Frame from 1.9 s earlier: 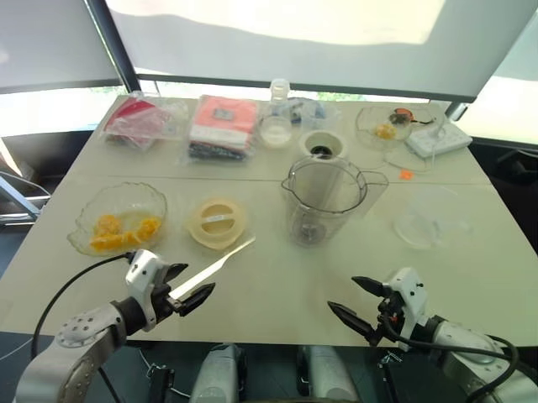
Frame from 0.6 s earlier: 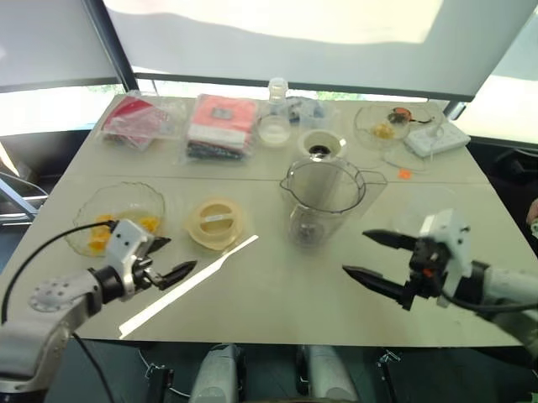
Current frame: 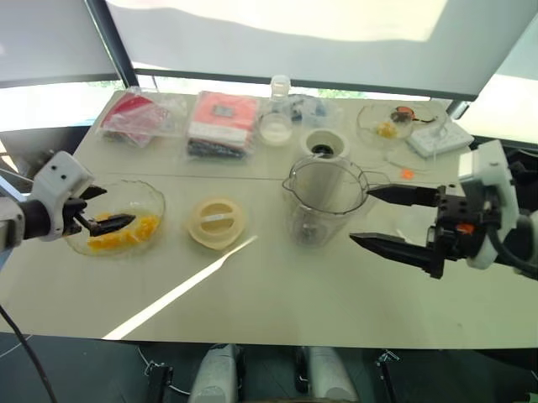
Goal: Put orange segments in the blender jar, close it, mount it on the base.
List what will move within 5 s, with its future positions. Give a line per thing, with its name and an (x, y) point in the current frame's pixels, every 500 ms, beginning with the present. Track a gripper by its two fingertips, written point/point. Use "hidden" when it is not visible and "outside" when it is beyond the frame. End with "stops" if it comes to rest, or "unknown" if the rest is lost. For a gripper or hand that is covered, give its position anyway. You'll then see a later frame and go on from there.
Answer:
orange segment: (146, 226) (146, 226) (146, 226) (145, 221) (102, 187) (205, 112) (310, 121) (319, 203) (310, 237) stops
left gripper: (108, 191)/(136, 217) (124, 217)/(150, 233) (140, 222)/(155, 234) (141, 223)/(145, 227) (110, 196)/(113, 199) (211, 124)/(214, 128) (308, 131)/(311, 136) (343, 150)/(342, 170) (323, 133)/(324, 163) (286, 156)/(291, 188) (268, 182)/(275, 213)
right gripper: (367, 192)/(349, 235) (359, 195)/(340, 236) (357, 190)/(336, 231) (356, 183)/(334, 223) (350, 195)/(329, 234) (371, 203)/(345, 237) (395, 213)/(362, 243) (403, 216)/(367, 243) (447, 215)/(401, 232) (498, 233)/(456, 236) (504, 239)/(467, 241)

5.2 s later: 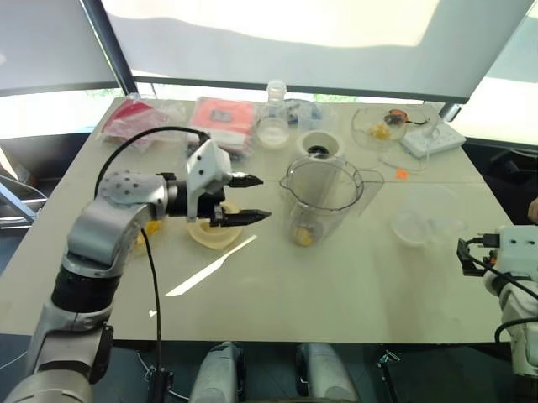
clear plastic measuring cup: (431, 216) (431, 216) (432, 216) (435, 215) (424, 158) (409, 104) (393, 113) (376, 122) (364, 123) (369, 119) (419, 93)
left gripper: (264, 182)/(272, 213) (261, 179)/(270, 210) (260, 184)/(270, 214) (252, 190)/(260, 220) (243, 178)/(251, 208) (234, 168)/(243, 197) (232, 170)/(241, 199) (230, 172)/(239, 201) (230, 173)/(240, 201) (233, 171)/(242, 200) (240, 166)/(250, 196)
right gripper: (498, 233)/(460, 239) (481, 225)/(447, 233) (470, 219)/(447, 226) (459, 217)/(451, 220) (458, 149)/(451, 153) (451, 83)/(445, 88) (424, 77)/(418, 83) (396, 72)/(391, 77) (383, 62)/(378, 69) (394, 67)/(389, 74) (470, 81)/(462, 86)

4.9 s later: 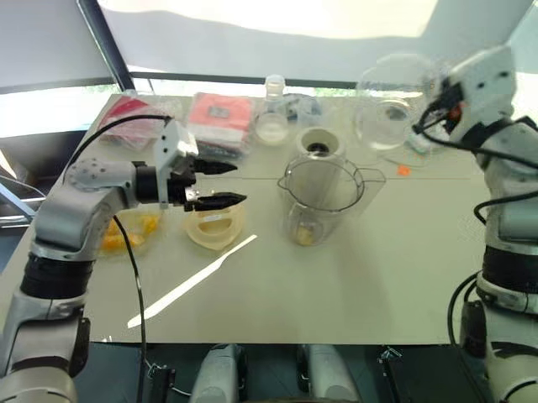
clear plastic measuring cup: (398, 102) (426, 128) (433, 172) (435, 198) (428, 201) (429, 206) stops
beige blender lid: (217, 222) (217, 222) (217, 222) (217, 222) (217, 222) (217, 222) (217, 222) (217, 222) (217, 222) (219, 222) (219, 211)
left gripper: (238, 168)/(247, 196) (240, 172)/(250, 201) (239, 178)/(250, 207) (239, 182)/(251, 211) (241, 183)/(252, 211) (241, 184)/(252, 212) (218, 182)/(226, 208) (215, 188)/(217, 213) (220, 200)/(220, 222) (224, 210)/(225, 222) (226, 204)/(227, 211)
right gripper: (448, 84)/(442, 90) (468, 120)/(460, 125) (465, 170)/(457, 174) (464, 201)/(451, 206) (469, 208)/(439, 215) (471, 218)/(440, 227) (492, 241)/(451, 240) (470, 267)/(431, 280) (398, 255)/(365, 272) (380, 251)/(347, 269) (377, 251)/(346, 269)

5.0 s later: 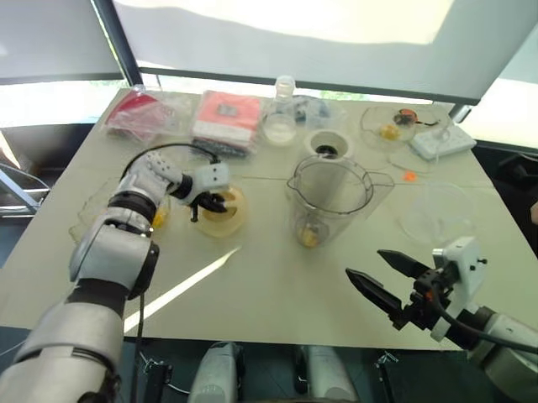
beige blender lid: (219, 211) (275, 100) (350, 154) (343, 168) (343, 175) (341, 179) (331, 187) stops
left gripper: (226, 204)/(227, 211) (280, 86)/(282, 103) (355, 139)/(354, 156) (352, 155)/(350, 171) (353, 164)/(350, 177) (350, 169)/(347, 182) (340, 178)/(338, 191) (340, 178)/(337, 191) (340, 180)/(338, 193) (339, 175)/(339, 188) (338, 176)/(339, 188)
right gripper: (377, 251)/(346, 269) (397, 243)/(364, 256) (390, 235)/(355, 245) (384, 237)/(349, 245) (380, 237)/(344, 243) (379, 234)/(343, 240) (391, 221)/(354, 227) (386, 199)/(353, 210) (372, 204)/(361, 210) stops

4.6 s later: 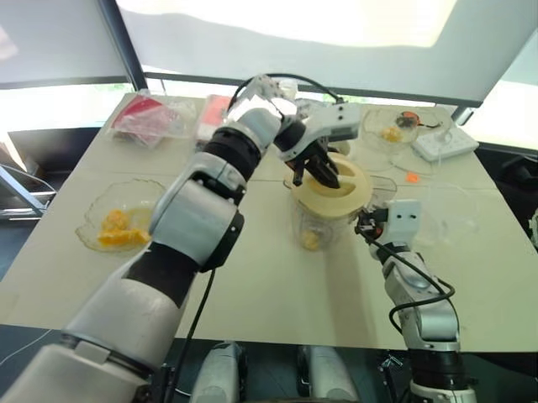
orange segment: (310, 240) (311, 241) (312, 243) (314, 242) (324, 239) (351, 170) (361, 117) (318, 132) (318, 140) (323, 147) (320, 148)
beige blender lid: (330, 186) (331, 187) (331, 187) (335, 187) (350, 185) (408, 83) (434, 7) (354, 31) (351, 44) (358, 57) (354, 59)
clear blender jar: (330, 206) (330, 207) (330, 207) (333, 207) (346, 205) (385, 128) (401, 71) (341, 86) (339, 95) (346, 105) (343, 106)
left gripper: (339, 175)/(339, 188) (338, 176)/(340, 188) (338, 177)/(340, 188) (319, 110)/(330, 134) (268, 70)/(288, 97) (255, 118)/(276, 141) (242, 157)/(263, 178) (230, 162)/(254, 182) (229, 161)/(254, 180) (232, 163)/(256, 183) (233, 162)/(257, 182)
right gripper: (370, 207)/(361, 211) (370, 207)/(361, 211) (370, 207)/(361, 212) (373, 208)/(365, 212) (387, 207)/(379, 212) (428, 127)/(421, 131) (445, 66)/(438, 71) (380, 84)/(374, 90) (377, 92)/(371, 97) (382, 102)/(376, 107) (381, 104)/(375, 109)

